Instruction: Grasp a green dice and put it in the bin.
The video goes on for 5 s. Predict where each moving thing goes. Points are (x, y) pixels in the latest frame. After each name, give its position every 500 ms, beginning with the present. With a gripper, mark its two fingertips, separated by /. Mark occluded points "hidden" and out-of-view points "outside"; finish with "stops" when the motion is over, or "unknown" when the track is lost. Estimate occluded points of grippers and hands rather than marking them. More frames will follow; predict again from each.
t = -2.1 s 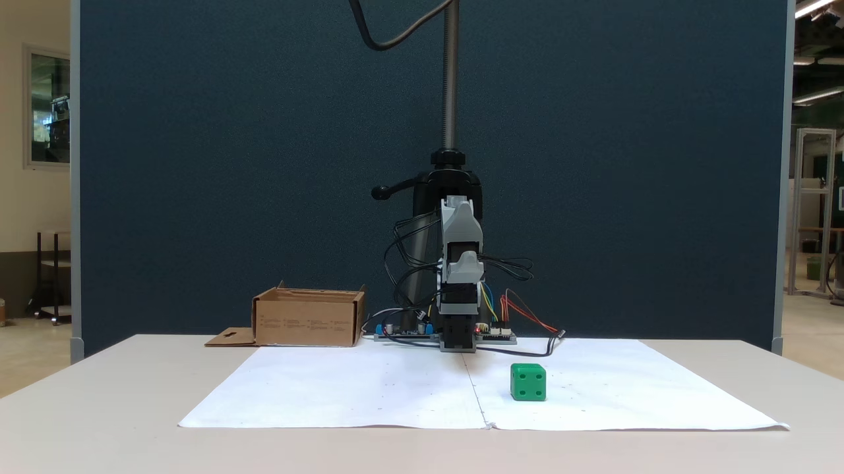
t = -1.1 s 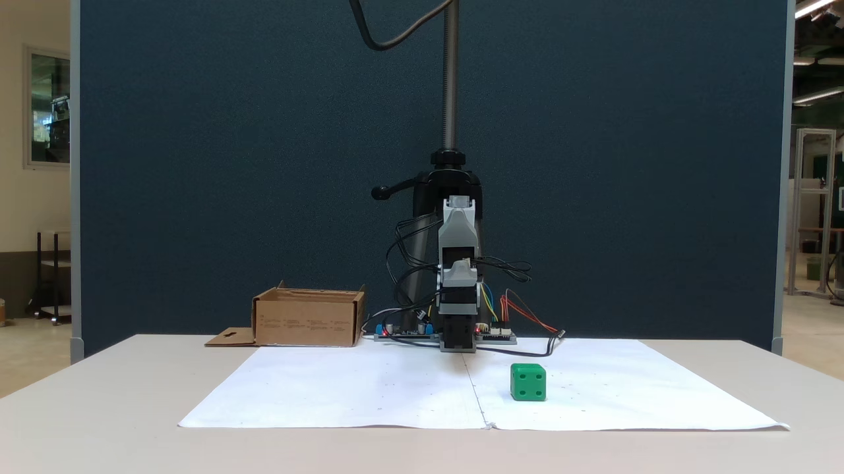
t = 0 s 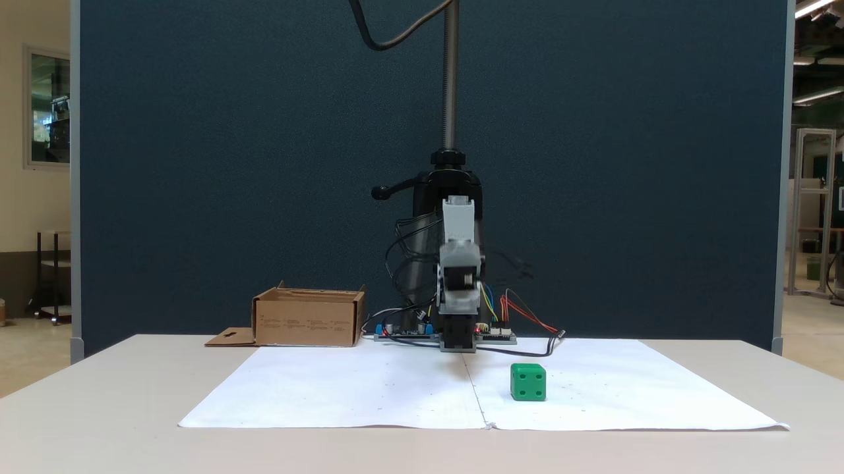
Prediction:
gripper: (465, 211)/(468, 255) (498, 225)/(497, 267) (494, 271)/(493, 292) (489, 283)/(496, 296) (525, 261)/(525, 280) (532, 256)/(530, 275) (537, 264)/(534, 281) (540, 293)/(539, 303) (547, 321)/(545, 326) (544, 338)/(544, 340) (546, 356)/(547, 356)

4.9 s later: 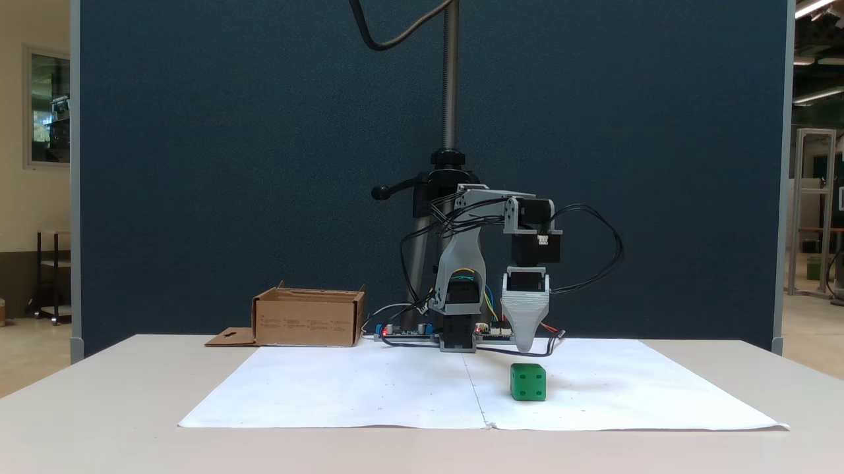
green dice: (527, 382) (527, 382) (527, 382) (527, 382) (527, 382) (527, 383) (527, 383) (527, 383) (527, 384) (526, 384) (461, 338)
gripper: (546, 352)/(547, 353) (545, 368)/(546, 366) (547, 371)/(547, 370) (548, 374)/(548, 373) (545, 393)/(545, 388) (539, 399)/(540, 394) (546, 399)/(541, 396) (546, 404)/(540, 400) (549, 406)/(543, 402) (547, 407)/(544, 405) (512, 330)/(514, 334)

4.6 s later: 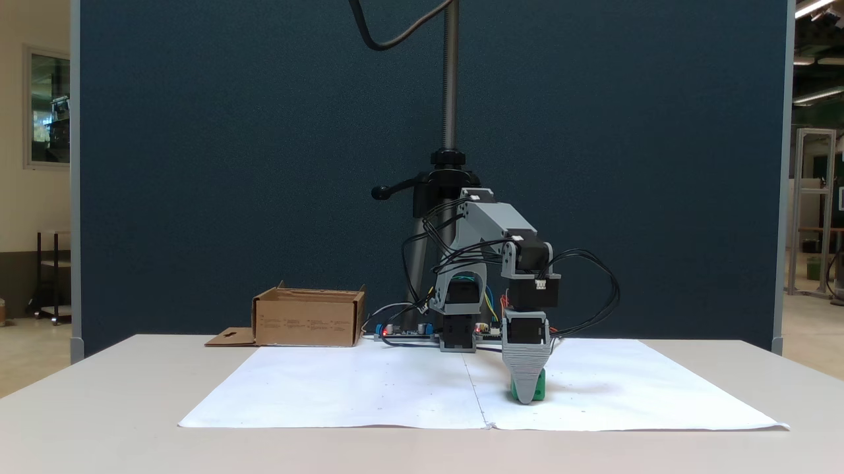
green dice: (526, 384) (445, 326) (363, 268) (309, 244) (300, 272) (299, 291) hidden hidden hidden hidden hidden
gripper: (546, 407)/(543, 405) (496, 318)/(500, 323) (335, 228)/(350, 242) (260, 230)/(276, 241) (266, 264)/(283, 271) (258, 269)/(290, 280) (265, 206)/(297, 231) (425, 218)/(432, 251) (464, 162)/(464, 211) (464, 148)/(464, 198) (470, 156)/(471, 202)

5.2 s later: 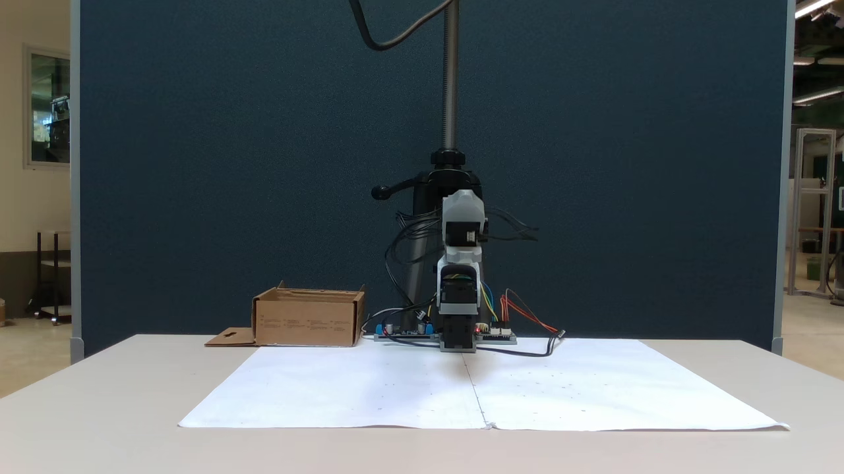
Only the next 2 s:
gripper: (470, 165)/(471, 209) (468, 192)/(469, 232) (466, 192)/(468, 228) (465, 185)/(467, 217) (466, 185)/(467, 217)

